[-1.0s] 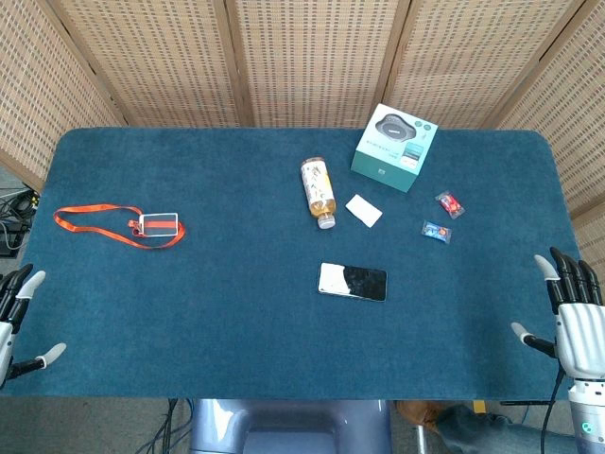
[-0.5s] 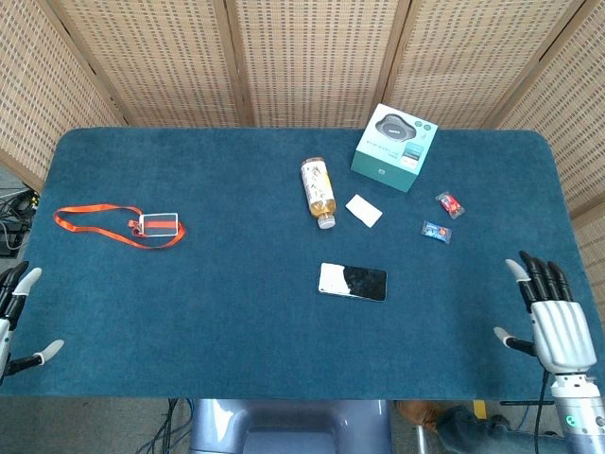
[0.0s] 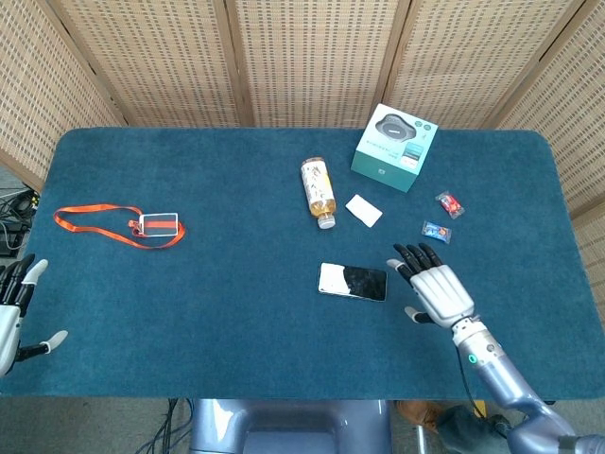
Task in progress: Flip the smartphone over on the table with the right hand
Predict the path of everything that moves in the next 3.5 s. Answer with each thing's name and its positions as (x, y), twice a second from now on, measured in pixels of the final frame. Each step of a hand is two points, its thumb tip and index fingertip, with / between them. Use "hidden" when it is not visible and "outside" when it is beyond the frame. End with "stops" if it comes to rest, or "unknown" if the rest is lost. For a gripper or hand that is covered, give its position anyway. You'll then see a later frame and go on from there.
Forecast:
smartphone: (353, 282) (353, 282) (353, 282) (353, 281) (354, 271) (354, 256) (351, 244) (351, 243)
left robot hand: (65, 333)/(45, 262) (64, 328)/(44, 257) (62, 327)/(40, 255) (60, 326)/(38, 255) (60, 326)/(37, 255) (59, 325)/(34, 254) (58, 323)/(32, 251) (62, 327)/(39, 254)
right robot hand: (407, 309)/(389, 262) (366, 308)/(345, 269) (358, 304)/(337, 268) (357, 297)/(339, 264) (359, 282)/(342, 254) (361, 260)/(347, 238) (364, 244)/(351, 214) (394, 253)/(381, 199)

